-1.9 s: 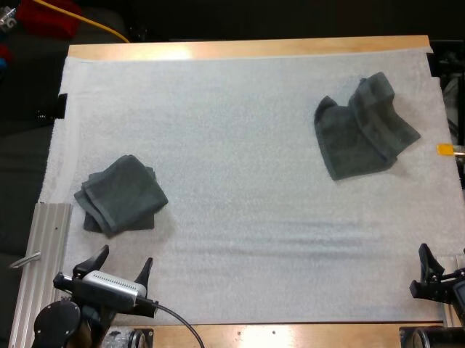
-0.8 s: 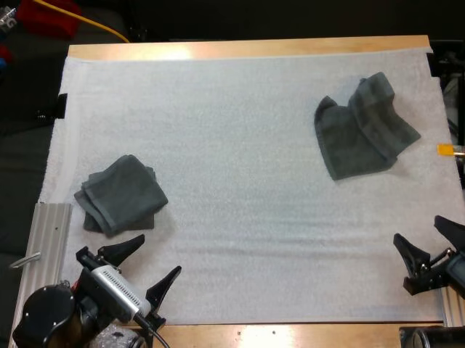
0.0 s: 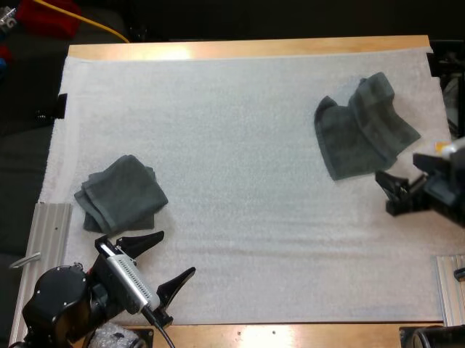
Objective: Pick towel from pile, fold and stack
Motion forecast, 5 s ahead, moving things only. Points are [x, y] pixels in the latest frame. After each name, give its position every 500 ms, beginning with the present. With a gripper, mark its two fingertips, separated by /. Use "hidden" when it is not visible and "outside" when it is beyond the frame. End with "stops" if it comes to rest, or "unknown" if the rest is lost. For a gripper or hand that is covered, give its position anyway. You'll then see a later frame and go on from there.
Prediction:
dark gray towel: [363, 130] [363, 130] [363, 130] [363, 130] [362, 131] [360, 130] [353, 122] [346, 114] [333, 117] [287, 168] [264, 211]
robot's right gripper: [381, 176]/[415, 151] [357, 146]/[391, 127] [351, 134]/[385, 121] [349, 121]/[382, 112] [353, 121]/[384, 118] [361, 131]/[372, 129] [371, 123]/[372, 123] [377, 100]/[378, 100] [353, 102]/[354, 101] [303, 149]/[303, 149] [273, 204]/[274, 203]

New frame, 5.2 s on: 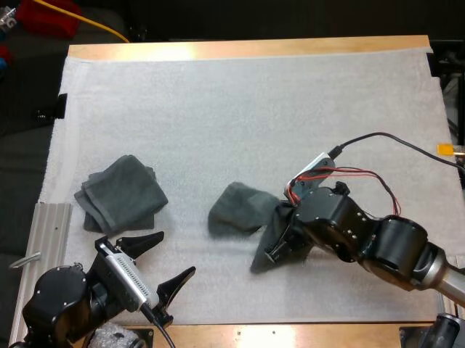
dark gray towel: [263, 225] [265, 223] [267, 220] [269, 218] [269, 218] [269, 218] [268, 218] [267, 216] [266, 214] [259, 204] [248, 188]
robot's right gripper: [282, 202]/[282, 201] [271, 206]/[272, 206] [276, 203]/[304, 176] [292, 227]/[332, 202] [296, 255]/[329, 241] [294, 263]/[324, 261] [297, 251]/[322, 260] [291, 239]/[305, 248] [300, 245]/[300, 245] [257, 181]/[257, 180] [254, 168]/[254, 168]

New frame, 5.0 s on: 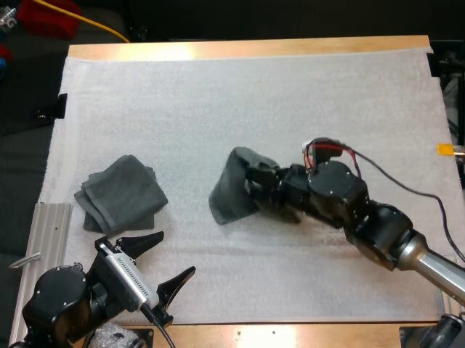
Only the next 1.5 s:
dark gray towel: [248, 188] [238, 190] [272, 207] [272, 207]
robot's left gripper: [162, 237]/[190, 265] [162, 237]/[190, 265] [162, 238]/[190, 265] [188, 241]/[212, 261]
robot's right gripper: [254, 168]/[254, 168] [245, 136]/[246, 136] [294, 207]/[294, 206] [300, 209]/[301, 209]

